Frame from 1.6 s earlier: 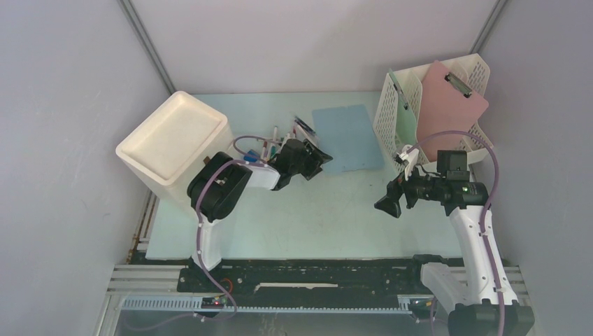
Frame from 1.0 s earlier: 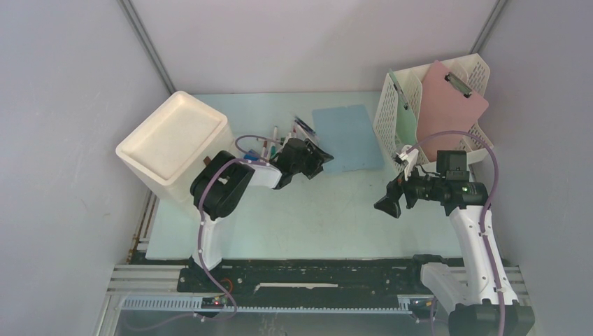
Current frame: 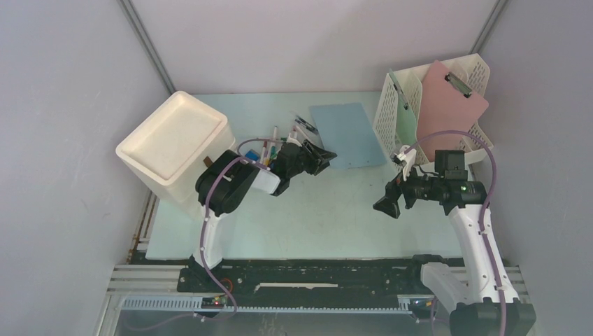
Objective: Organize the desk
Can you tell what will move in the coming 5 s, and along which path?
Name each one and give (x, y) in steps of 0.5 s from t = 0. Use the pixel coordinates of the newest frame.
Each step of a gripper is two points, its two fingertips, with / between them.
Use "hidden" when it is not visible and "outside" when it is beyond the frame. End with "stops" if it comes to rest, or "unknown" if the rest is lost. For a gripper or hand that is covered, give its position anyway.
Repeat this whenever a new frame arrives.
blue clipboard: (347, 136) (348, 136) (348, 136) (345, 135) (337, 133) (332, 149) (328, 164) (327, 172) (326, 181) (325, 184) (325, 188)
robot's left gripper: (332, 160)/(336, 154) (335, 156)/(337, 153) (336, 157)/(336, 157) (333, 156)/(333, 156) (324, 157)/(324, 157) (313, 159)/(313, 159) (302, 167)/(302, 167) (301, 174)/(301, 174) (302, 176)/(302, 176) (304, 180)/(304, 180) (304, 182)/(304, 182)
robot's right gripper: (373, 206)/(386, 187) (373, 206)/(386, 187) (373, 206)/(386, 187) (373, 206)/(386, 187) (372, 207)/(384, 187) (371, 208)/(381, 188) (370, 209)/(380, 188) (364, 206)/(367, 178) (346, 173)/(341, 144) (340, 174)/(333, 149) (337, 177)/(333, 164)

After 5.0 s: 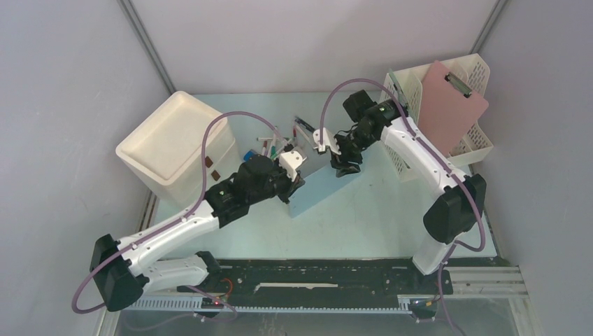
blue clipboard: (324, 187) (332, 190) (340, 192) (347, 181) (354, 170) (355, 168) (356, 167) (357, 168) (357, 170) (351, 168) (342, 163)
robot's left gripper: (305, 182)/(305, 182) (298, 177)/(302, 182) (267, 160)/(292, 173) (276, 159)/(296, 166) (302, 154)/(319, 152) (306, 144)/(325, 131) (314, 140)/(335, 126) (324, 144)/(341, 133) (331, 140)/(335, 138) (326, 145)/(327, 145) (319, 148)/(319, 148)
robot's right gripper: (337, 177)/(332, 162) (336, 179)/(336, 179) (342, 186)/(342, 186) (356, 181)/(356, 181) (361, 170)/(361, 170) (359, 167)/(359, 167) (354, 164)/(354, 164) (349, 164)/(349, 164) (346, 167)/(346, 167) (339, 176)/(342, 171) (325, 205)/(331, 179)

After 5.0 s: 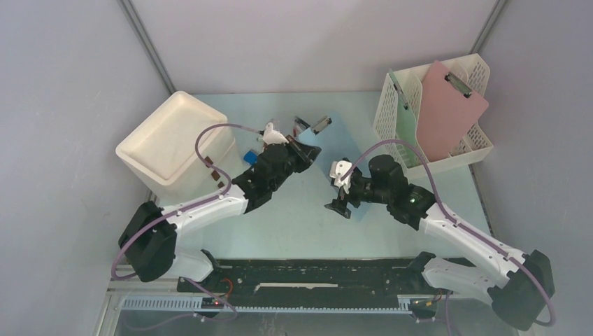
blue clipboard: (342, 163) (333, 171) (321, 179) (321, 182) (321, 185) (321, 186) (321, 187) (321, 188) (321, 188) (321, 188) (336, 174)
robot's left gripper: (319, 148)/(319, 148) (315, 154)/(315, 154) (308, 156)/(308, 156) (304, 162)/(304, 162) (303, 167)/(303, 167) (302, 169)/(302, 169) (302, 170)/(302, 170) (303, 172)/(303, 172) (303, 172)/(303, 172) (302, 170)/(302, 170) (282, 151)/(294, 167)
robot's right gripper: (325, 205)/(331, 179) (348, 203)/(351, 174) (365, 188)/(371, 162) (358, 185)/(362, 162) (353, 179)/(356, 158) (344, 185)/(344, 167) (358, 177)/(361, 158) (348, 183)/(350, 162) (346, 178)/(346, 169) (347, 175)/(347, 175) (356, 173)/(356, 173)

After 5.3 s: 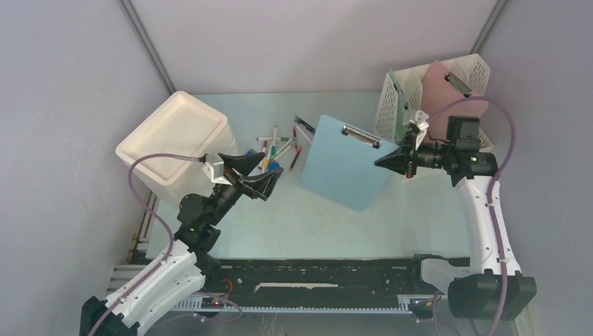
blue clipboard: (347, 162) (419, 99) (490, 43) (544, 34) (537, 58) (507, 79) (489, 88) (480, 88) (475, 86) (485, 84) (492, 91)
robot's left gripper: (265, 153)/(282, 167) (264, 162)/(282, 173) (265, 165)/(282, 176) stops
robot's right gripper: (375, 161)/(375, 161) (424, 119)/(424, 119) (536, 57)/(536, 57) (590, 40)/(590, 40) (558, 69)/(558, 69) (520, 89)/(520, 89) (500, 92)/(500, 92) (486, 90)/(486, 90) (483, 88)/(483, 88) (493, 89)/(493, 89) (506, 87)/(506, 87)

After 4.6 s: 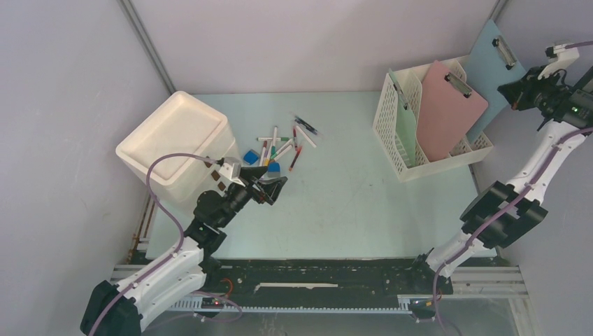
blue clipboard: (489, 83) (493, 95) (498, 107) (491, 118) (482, 103) (478, 90) (474, 92) (466, 100) (465, 105) (470, 104) (473, 104)
robot's right gripper: (499, 87)/(499, 87) (509, 91)/(509, 91) (513, 111)/(513, 111) (507, 125)/(507, 125) (498, 105)/(498, 105) (496, 90)/(496, 90) (490, 89)/(490, 89) (480, 102)/(480, 102) (466, 110)/(482, 105) (486, 102)/(512, 93) (423, 145)/(444, 132)

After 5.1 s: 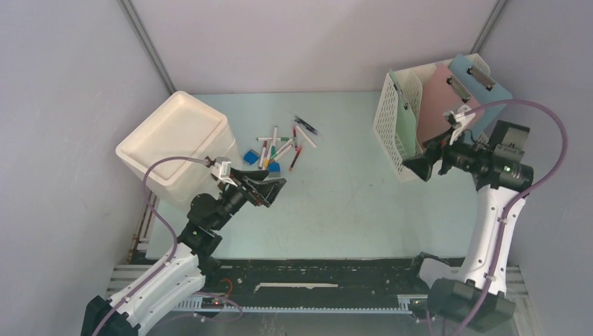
robot's left gripper: (269, 171)/(284, 178) (268, 164)/(285, 169) (254, 166)/(278, 167) (231, 167)/(258, 168) (229, 162)/(258, 155) (218, 179)/(241, 166) (203, 177)/(219, 163) (204, 170)/(216, 160) (207, 163)/(208, 162) (215, 163)/(215, 163) (213, 168)/(223, 161)
robot's right gripper: (404, 160)/(422, 144) (377, 175)/(387, 157) (360, 194)/(368, 173) (354, 201)/(361, 177) (354, 200)/(362, 176) stops

